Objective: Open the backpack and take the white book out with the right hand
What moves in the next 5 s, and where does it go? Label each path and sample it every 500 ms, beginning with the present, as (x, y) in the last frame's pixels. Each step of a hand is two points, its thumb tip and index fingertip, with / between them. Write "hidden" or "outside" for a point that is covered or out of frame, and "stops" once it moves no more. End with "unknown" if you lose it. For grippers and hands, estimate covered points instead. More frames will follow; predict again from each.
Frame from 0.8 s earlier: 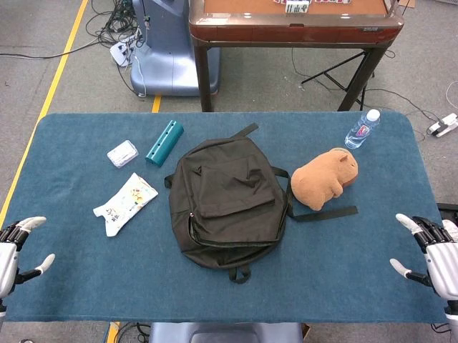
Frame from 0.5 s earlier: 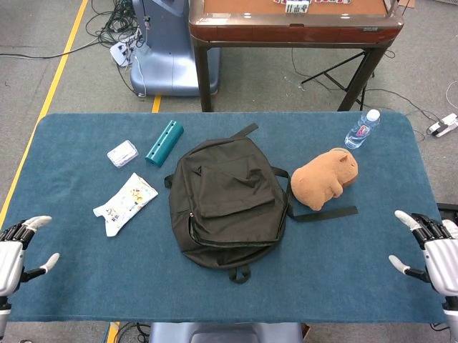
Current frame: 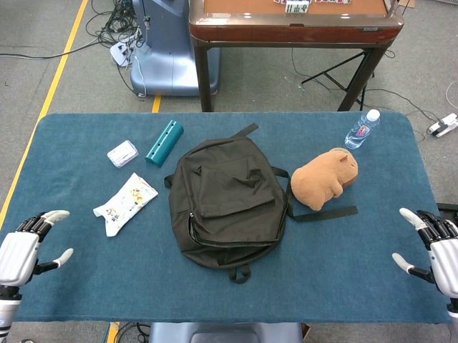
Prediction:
left robot hand: (72, 249)/(69, 213) (126, 247)/(137, 211) (182, 256)/(198, 222) (209, 249)/(225, 221) (209, 218)/(215, 200) (200, 191)/(200, 180) (193, 182)/(191, 174) (190, 183)/(189, 175) (187, 182)/(185, 174) (181, 176)/(179, 169) (178, 173)/(176, 165)
right robot hand: (394, 254)/(401, 209) (387, 248)/(391, 203) (382, 244)/(385, 200) (385, 246)/(388, 201) (361, 258)/(354, 215) (310, 260)/(294, 223) (268, 247)/(252, 219) (261, 242)/(247, 216) (253, 239)/(238, 210) (241, 236)/(225, 204) (232, 232)/(218, 200)

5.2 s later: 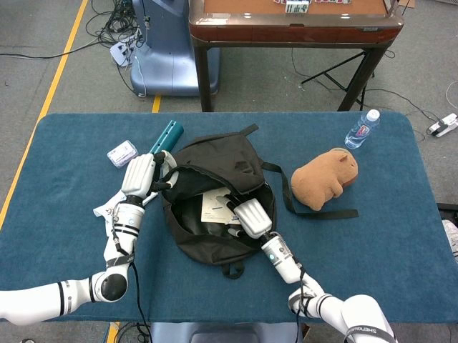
white book: (225, 200) (225, 199) (223, 197) (220, 194) (220, 191) (219, 194) (215, 208) (240, 205) (266, 188) (253, 189) (229, 206)
left robot hand: (177, 173)/(175, 165) (177, 175)/(175, 168) (175, 175)/(174, 168) (172, 174)/(171, 166) (170, 170)/(169, 163) (168, 169)/(167, 162) (166, 179)/(167, 166) (158, 203)/(163, 173) (150, 218)/(155, 175) (143, 216)/(146, 172) (136, 215)/(137, 171)
right robot hand: (229, 230)/(217, 198) (228, 224)/(218, 194) (225, 221)/(215, 194) (224, 208)/(216, 194) (226, 196)/(221, 186) (223, 196)/(219, 188) (231, 201)/(222, 196) (267, 194)/(254, 188) (296, 178)/(283, 171) (275, 178)/(263, 169) (243, 193)/(230, 180)

